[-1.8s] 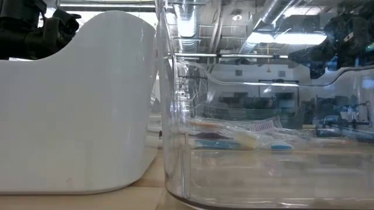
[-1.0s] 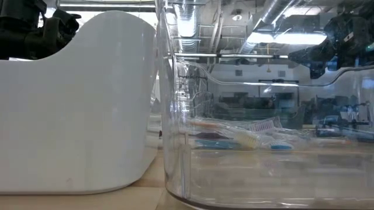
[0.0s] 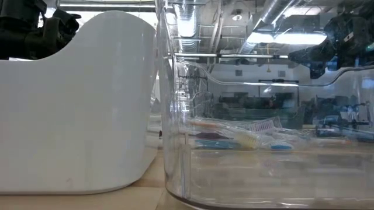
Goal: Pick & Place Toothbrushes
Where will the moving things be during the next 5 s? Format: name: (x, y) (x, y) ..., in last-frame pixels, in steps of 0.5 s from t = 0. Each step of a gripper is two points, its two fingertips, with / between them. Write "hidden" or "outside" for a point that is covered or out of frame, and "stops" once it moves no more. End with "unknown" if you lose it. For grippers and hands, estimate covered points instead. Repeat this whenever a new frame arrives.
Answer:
robot's left gripper: (114, 57)/(114, 57) (114, 55)/(114, 55) (117, 43)/(116, 43) (117, 10)/(117, 10) outside outside outside outside (185, 3)/(185, 3) outside outside

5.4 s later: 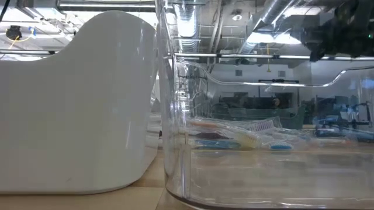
robot's right gripper: (290, 33)/(290, 33) outside (301, 5)/(301, 5) (295, 17)/(295, 17) (293, 22)/(293, 22) (304, 1)/(304, 1) outside outside (284, 2)/(284, 2) (255, 19)/(255, 19) (243, 23)/(243, 23)

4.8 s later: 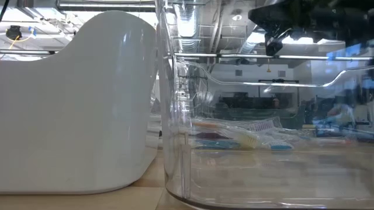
robot's left gripper: outside outside outside outside outside outside (171, 1)/(171, 1) (172, 1)/(172, 1) (179, 6)/(179, 5) (180, 5)/(180, 5) outside
robot's right gripper: (247, 16)/(247, 16) (238, 19)/(238, 19) (232, 29)/(232, 29) (231, 28)/(231, 28) (225, 47)/(225, 47) (215, 54)/(215, 54) (215, 50)/(215, 50) (217, 38)/(217, 38) (217, 38)/(217, 38) (215, 43)/(215, 43) (215, 43)/(215, 43)

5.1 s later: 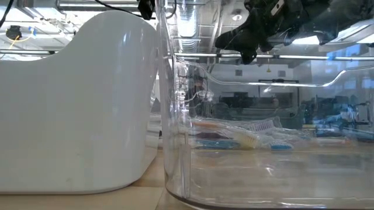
robot's left gripper: outside outside outside (192, 17)/(192, 17) (194, 44)/(194, 44) (197, 35)/(197, 35) (205, 75)/(204, 74) (208, 76)/(206, 74) (199, 88)/(197, 86) (194, 98)/(192, 97) (196, 114)/(192, 114)
robot's right gripper: (215, 44)/(215, 44) (215, 44)/(215, 44) (215, 44)/(215, 44) (216, 47)/(216, 47) (216, 48)/(216, 48) (219, 55)/(219, 55) (222, 63)/(222, 63) (223, 66)/(223, 66) stops

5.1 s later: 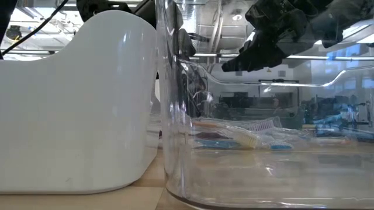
wrapped toothbrush with yellow bristles: (221, 133) (221, 133) (221, 133) (220, 133) (218, 132) (217, 131) (216, 130) (214, 127) (217, 124) (217, 128) (216, 127)
robot's left gripper: (196, 114)/(192, 114) (195, 114)/(191, 114) (194, 115)/(191, 115) (188, 122)/(184, 121) (188, 122)/(184, 123) (188, 122)/(185, 123) (190, 121)/(184, 124) (189, 132)/(182, 136) (192, 126)/(188, 128) (192, 122)/(188, 123) (188, 126)/(184, 127)

